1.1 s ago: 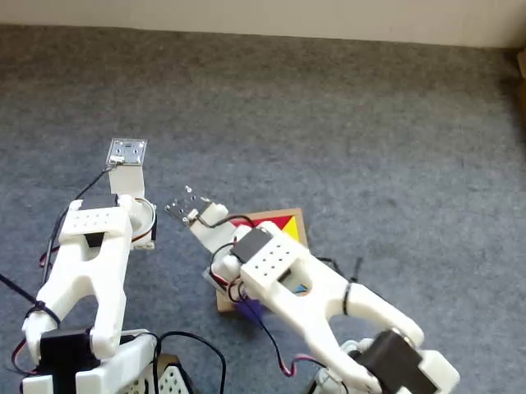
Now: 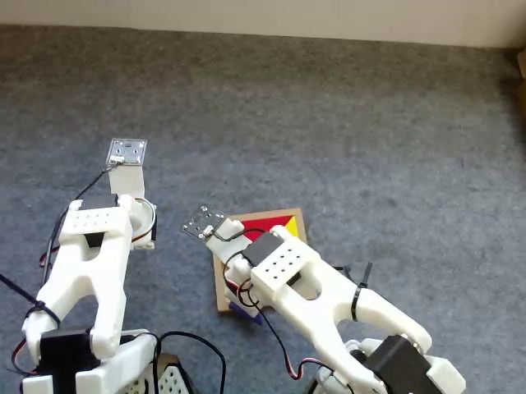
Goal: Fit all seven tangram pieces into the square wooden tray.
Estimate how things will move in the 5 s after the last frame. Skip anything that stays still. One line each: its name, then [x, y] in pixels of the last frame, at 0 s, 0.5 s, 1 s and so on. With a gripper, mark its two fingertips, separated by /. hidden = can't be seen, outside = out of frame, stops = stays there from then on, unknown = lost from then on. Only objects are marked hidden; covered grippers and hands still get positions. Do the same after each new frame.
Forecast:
purple triangle tangram piece: [249, 305] [234, 286] [232, 283] [232, 287] [237, 287] stops
right gripper: [245, 309]/[261, 294] [232, 292]/[248, 276] [230, 289]/[246, 272] [230, 294]/[246, 277] [237, 294]/[249, 276] [237, 288]/[250, 271] [243, 271]/[256, 256] [261, 240]/[273, 232] [280, 219]/[291, 216] [296, 237]/[307, 234] [312, 255]/[323, 252]

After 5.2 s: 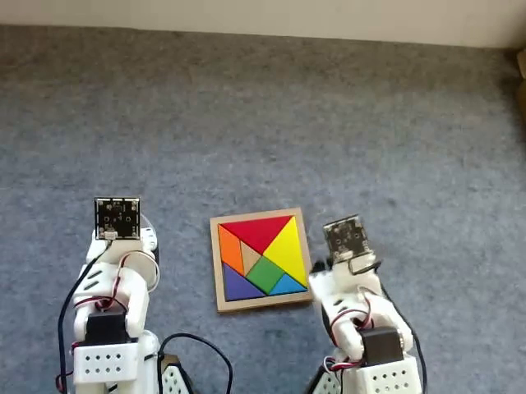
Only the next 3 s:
left gripper: [125, 238]/[136, 238] [125, 238]/[136, 238] [131, 261]/[142, 261] [133, 273]/[145, 273] stops
right gripper: [318, 263]/[330, 259] [319, 282]/[330, 279] stops

